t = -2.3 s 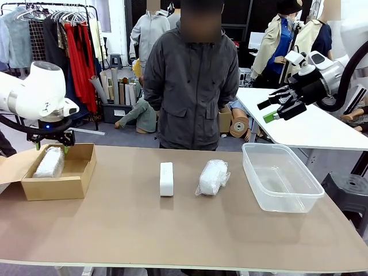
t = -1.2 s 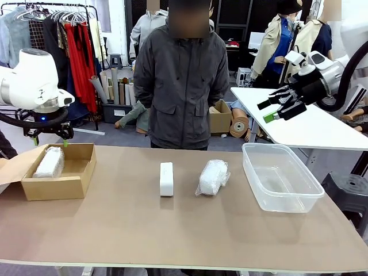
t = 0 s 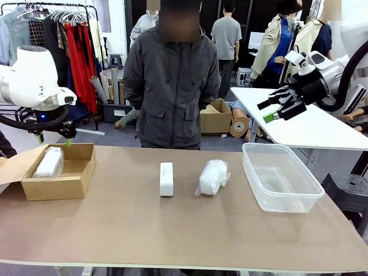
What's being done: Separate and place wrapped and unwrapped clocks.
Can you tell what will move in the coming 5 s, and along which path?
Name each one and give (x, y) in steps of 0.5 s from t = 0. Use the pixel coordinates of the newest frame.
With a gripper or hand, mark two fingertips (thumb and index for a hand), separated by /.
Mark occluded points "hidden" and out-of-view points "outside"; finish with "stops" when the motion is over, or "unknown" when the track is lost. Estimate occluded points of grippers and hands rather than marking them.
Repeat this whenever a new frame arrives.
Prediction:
human hand: outside outside outside outside outside outside outside outside outside (141, 140)/(139, 144) (150, 140)/(149, 148)
robot's left gripper: (69, 144)/(45, 141) (84, 134)/(70, 133) (80, 124)/(82, 120) (82, 111)/(88, 102) (82, 112)/(89, 104) (90, 103)/(94, 94) stops

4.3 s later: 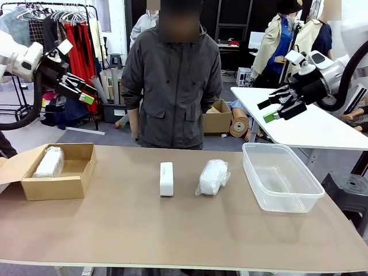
human hand: (138, 139)/(136, 143) (146, 140)/(145, 147) (154, 141)/(154, 151) (163, 142)/(164, 155) (165, 143)/(165, 158) (166, 144)/(165, 158) (168, 143)/(166, 156) (170, 140)/(167, 153) (170, 138)/(167, 151) stops
robot's right gripper: (259, 108)/(265, 119) (259, 108)/(265, 119) (259, 108)/(265, 119) (259, 108)/(265, 119) (259, 108)/(265, 119) (259, 108)/(265, 119) (259, 108)/(265, 119) (259, 108)/(265, 119) (252, 111)/(257, 121) (225, 126)/(225, 135) (229, 138)/(224, 149)

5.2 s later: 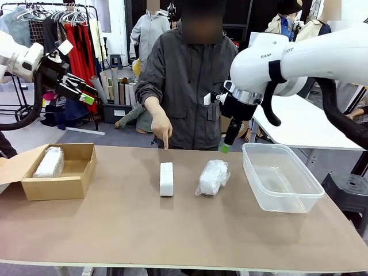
robot's right gripper: (230, 140)/(225, 151) (230, 140)/(224, 150) (228, 142)/(220, 153) (209, 140)/(194, 154) (195, 148)/(174, 159) (190, 149)/(169, 159) (192, 151)/(168, 158) (188, 163)/(164, 163) (186, 172)/(163, 170) (185, 174)/(163, 170) (181, 176)/(159, 173)

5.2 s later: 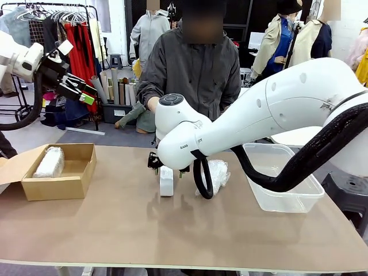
white unwrapped clock: (167, 179) (167, 179) (166, 179) (166, 178) (164, 174) (158, 159) (158, 141) (163, 125) (164, 118) stops
human hand: (173, 136)/(169, 148) (173, 136)/(169, 148) (172, 136)/(169, 148) (172, 136)/(168, 148) (167, 131)/(163, 142) outside outside outside outside outside outside
robot's right gripper: (181, 176)/(158, 173) (179, 180)/(157, 176) (179, 181)/(156, 178) (173, 179)/(160, 177) (172, 174)/(160, 172) (164, 164)/(150, 164) (164, 138)/(149, 139) (168, 120)/(154, 124) (170, 114)/(156, 117) stops

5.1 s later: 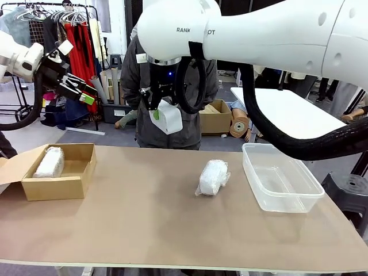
white unwrapped clock: (166, 116) (174, 95) (208, 89) (259, 95) (296, 109) (293, 108) (293, 110) (301, 118) (306, 129) (304, 145) (295, 150)
robot's right gripper: (171, 113)/(157, 117) (181, 93)/(166, 95) (216, 87)/(202, 88) (264, 93)/(250, 96) (300, 104)/(285, 109) (298, 104)/(283, 107) (297, 106)/(282, 109) (303, 115)/(288, 117) (313, 128)/(298, 129) (308, 144)/(294, 144) (300, 149)/(286, 149)

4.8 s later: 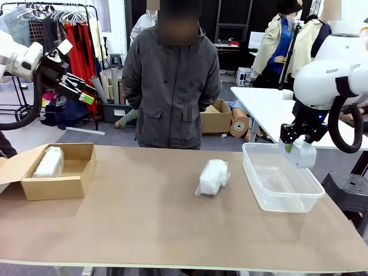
white unwrapped clock: (297, 152) (292, 147) (290, 147) (290, 151) (288, 160) (285, 170) (283, 176) (281, 181) (281, 183) stops
robot's right gripper: (302, 150)/(289, 150) (296, 144)/(283, 144) (295, 145)/(282, 145) (295, 149)/(282, 149) (293, 157)/(281, 156) (289, 167)/(277, 167) (286, 173)/(274, 172) (285, 180)/(273, 179) (285, 180)/(273, 179) (288, 180)/(270, 179) (292, 178)/(269, 176)

